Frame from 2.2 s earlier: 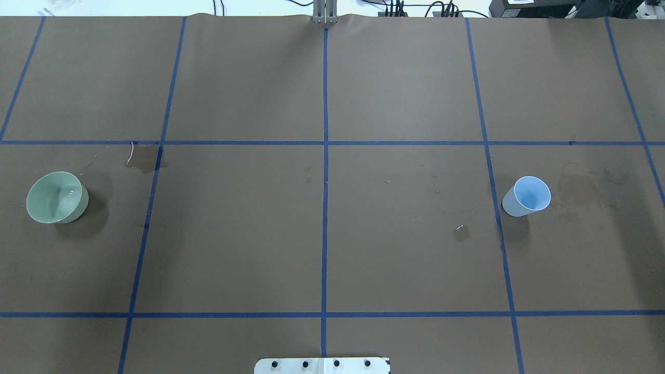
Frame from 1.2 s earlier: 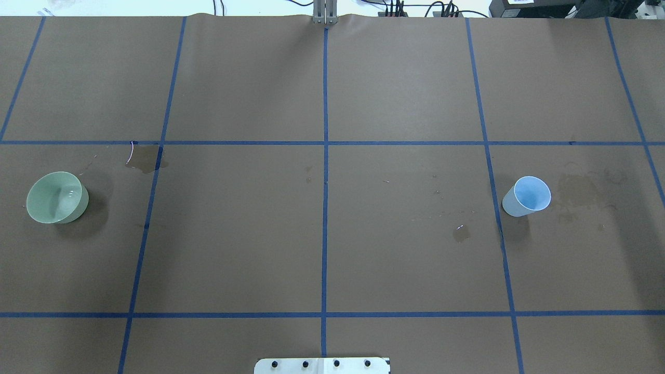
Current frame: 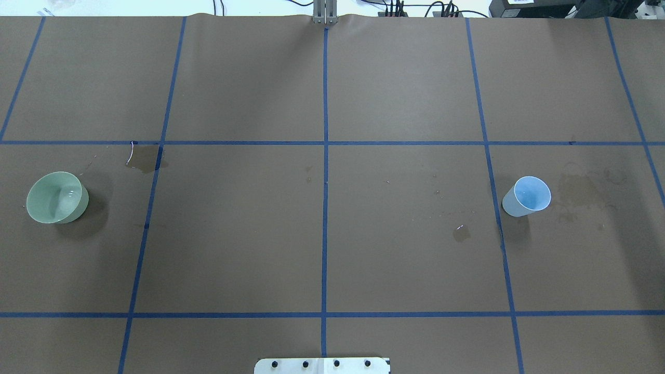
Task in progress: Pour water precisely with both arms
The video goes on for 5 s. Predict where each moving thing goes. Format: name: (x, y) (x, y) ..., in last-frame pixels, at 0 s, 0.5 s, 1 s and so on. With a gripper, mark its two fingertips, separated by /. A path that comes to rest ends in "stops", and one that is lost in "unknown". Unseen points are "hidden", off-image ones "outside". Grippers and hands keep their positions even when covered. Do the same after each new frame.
pale green bowl: (57, 197) (57, 197) (57, 197) (57, 197) (58, 196) (59, 195) (59, 193) (126, 175) (192, 157) (250, 147) (284, 155)
robot's left gripper: outside outside/(5, 147) (3, 174)/(40, 172) (16, 193)/(53, 192) (20, 200)/(52, 200) (37, 202)/(40, 202) (38, 197)/(39, 197) (42, 154)/(43, 154) (123, 124)/(124, 124) (234, 162)/(236, 161) (290, 171)/(291, 170)

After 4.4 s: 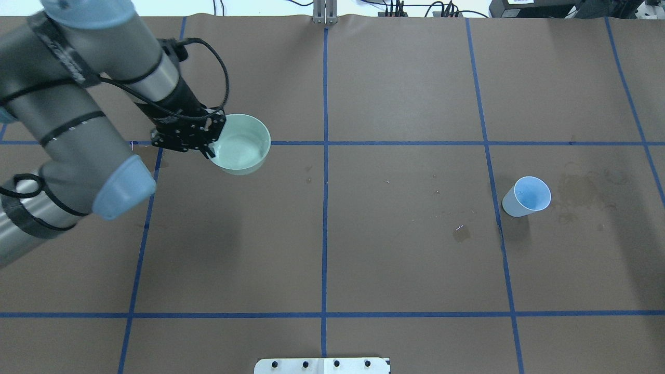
pale green bowl: (240, 144) (275, 152) (309, 160) (325, 166) stops
robot's left gripper: (210, 153)/(212, 152) (280, 170)/(281, 169) (299, 172)/(301, 172) (300, 176)/(308, 172) (283, 161)/(319, 144) (217, 145)/(259, 126) (131, 148)/(176, 133) (87, 160)/(134, 147) (67, 158)/(116, 144) (44, 155)/(94, 145) (42, 155)/(92, 146)
robot's right gripper: outside outside outside outside outside outside outside outside (624, 180)/outside (559, 211)/(607, 217) (535, 236)/(581, 240)

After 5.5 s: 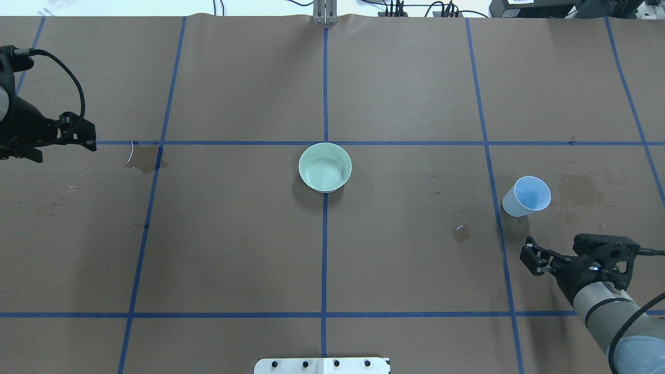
robot's right gripper: (529, 240)/(573, 243) (515, 236)/(557, 239) (516, 232)/(558, 234) (517, 228)/(559, 231) (520, 219)/(562, 221) (506, 212)/(547, 213) (509, 206)/(551, 207) (513, 201)/(555, 202) (514, 199)/(556, 200) (498, 195)/(539, 196) (498, 193)/(539, 194)

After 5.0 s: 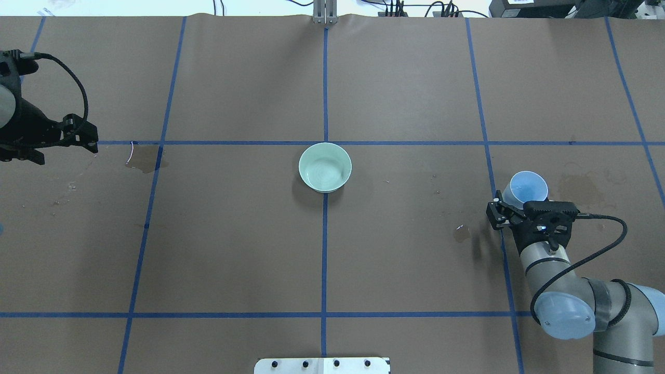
light blue cup: (525, 191) (526, 191) (526, 191) (523, 181) (513, 153) (477, 130) (440, 129) (391, 141) (374, 147) (360, 157) (360, 166)
robot's left gripper: (45, 158)/(94, 148) (45, 158)/(95, 148) (45, 158)/(95, 148) (45, 158)/(95, 148) (45, 158)/(95, 148) (46, 158)/(95, 147) (49, 156)/(98, 146) (42, 148)/(92, 143) (18, 133)/(69, 132) outside/(50, 125) outside/(46, 123)
robot's right gripper: (499, 193)/(539, 194) (500, 191)/(540, 191) (500, 191)/(538, 191) (504, 182)/(534, 182) (494, 159)/(525, 155) (459, 134)/(490, 124) (417, 142)/(443, 127) (377, 155)/(400, 138) (358, 164)/(380, 145) (350, 172)/(371, 152) (350, 181)/(370, 159)

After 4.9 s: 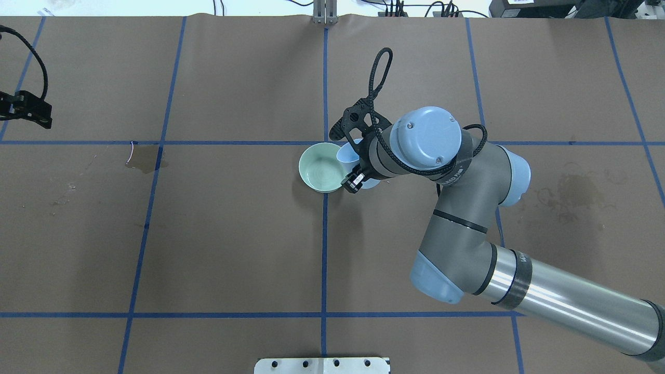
light blue cup: (359, 164) (361, 173) (357, 176) (351, 175) (347, 175) (346, 175) (345, 173) (345, 170) (357, 163) (430, 122) (547, 130)
robot's right gripper: (350, 179)/(370, 157) (354, 189)/(373, 167) (349, 192)/(368, 169) (339, 191)/(358, 168) (339, 194)/(359, 171) (338, 195)/(359, 171) (337, 194)/(357, 170) (335, 191)/(355, 167) (346, 168)/(372, 147) (401, 127)/(435, 116) (548, 138)/(588, 137)

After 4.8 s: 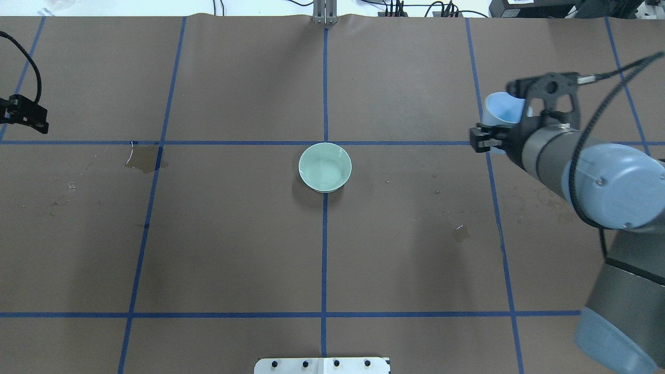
light blue cup: (503, 121) (601, 141) (663, 154) hidden hidden (663, 203) (654, 215) (650, 226) (647, 234) stops
robot's right gripper: (480, 129)/(516, 124) (604, 146)/(646, 151) (661, 163)/outside outside (663, 183)/outside (643, 198)/outside (631, 212)/(662, 221) (627, 222)/(659, 229) (627, 228)/(660, 235) stops

